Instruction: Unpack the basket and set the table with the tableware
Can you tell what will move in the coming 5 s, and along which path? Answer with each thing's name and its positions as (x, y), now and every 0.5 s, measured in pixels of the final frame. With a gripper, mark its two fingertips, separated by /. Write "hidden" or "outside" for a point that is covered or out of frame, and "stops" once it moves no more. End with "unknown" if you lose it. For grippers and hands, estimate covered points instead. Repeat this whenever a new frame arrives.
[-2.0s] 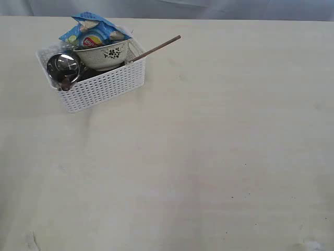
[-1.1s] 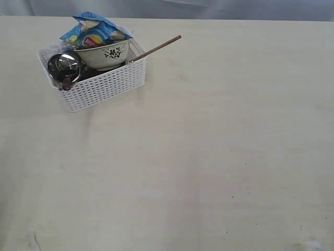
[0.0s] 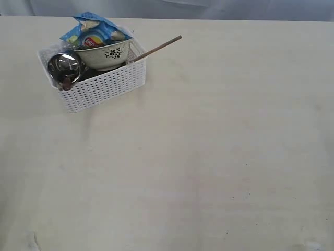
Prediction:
brown wooden chopstick: (148, 52) (148, 52) (148, 52) (148, 52) (146, 54) (145, 55) (145, 55) (145, 55) (145, 48) (145, 40) (145, 31)
robot's right gripper: outside outside (228, 6)/(263, 12) (191, 36)/(220, 42) (172, 28)/(201, 41) (150, 28)/(180, 42) (150, 44)/(179, 57) (159, 44)/(175, 52) (164, 41)/(167, 43) (166, 31)/(169, 32) (162, 4)/(165, 5)

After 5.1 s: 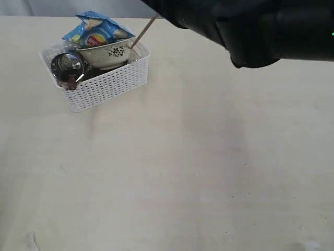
brown wooden chopstick: (145, 30) hidden hidden hidden (282, 7) (305, 53) (288, 122) (287, 150) (279, 155) (274, 155) (273, 153)
robot's right gripper: outside outside outside outside outside (324, 3)/(327, 4) (287, 89)/(290, 89) (278, 99)/(281, 99) (270, 108)/(273, 108) (262, 109)/(266, 109) (254, 105)/(274, 106)

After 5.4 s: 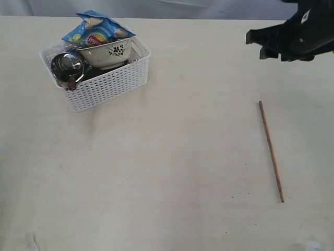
robot's right gripper: (262, 57)/(284, 59) (265, 15)/(290, 17) (174, 16)/(199, 10) (117, 62)/(137, 54) (57, 99)/(77, 82) (47, 86)/(68, 70) (55, 96)/(74, 80) (59, 90)/(70, 81) (60, 93)/(70, 85) (61, 92)/(69, 87) (57, 83)/(64, 79)

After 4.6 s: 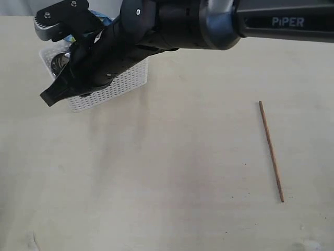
brown wooden chopstick: hidden hidden (59, 52) (115, 32) (235, 43) (253, 92) (259, 81) (269, 46) (277, 58) (284, 89) (289, 120)
robot's right gripper: (61, 92)/(69, 87) (53, 77)/(61, 72) (60, 33)/(67, 29) outside outside (306, 67)/(311, 67) (296, 46)/(300, 46) (295, 1)/(299, 1) (332, 11)/outside outside (328, 82)/(333, 81)

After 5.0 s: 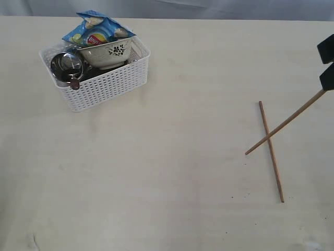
brown wooden chopstick: (289, 120) (287, 120) (284, 120) (282, 120) (275, 124) (273, 124) (282, 114) (298, 97) (301, 81) (299, 95) (282, 120)
robot's left gripper: outside outside outside outside/(142, 16) (223, 64)/(246, 91) (243, 79)/(245, 82) (247, 71)/(250, 72) (266, 37)/(268, 37) (262, 34)/(276, 33) (226, 53)/(252, 60) (178, 50)/(178, 50)
robot's right gripper: (328, 82)/(333, 81) (328, 82)/(333, 81) (327, 82)/(333, 81) (322, 81)/(327, 81) (314, 85)/(319, 84) (308, 80)/(313, 80) (287, 63)/(326, 61) (288, 33)/(320, 34) (299, 42)/(303, 42) (298, 71)/(302, 71) (266, 93)/(269, 94)

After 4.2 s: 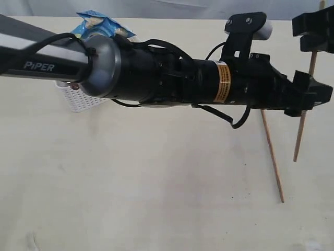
brown wooden chopstick: (309, 81) (293, 105) (276, 130) (262, 149) stops
robot's left gripper: (246, 43)/(283, 44) (216, 52)/(228, 56) (161, 50)/(162, 50) (162, 50)/(162, 50) (162, 50)/(162, 50) (148, 42)/(148, 42) (20, 28)/(20, 28) outside/(10, 3) outside/(35, 19) outside/(31, 43) (1, 41)/(41, 50)
robot's right gripper: (306, 44)/(310, 44) (282, 82)/(286, 82) (259, 101)/(263, 102) (253, 111)/(257, 112) (245, 111)/(260, 113) (250, 82)/(265, 84) (262, 35)/(278, 37) (261, 41)/(276, 39) stops

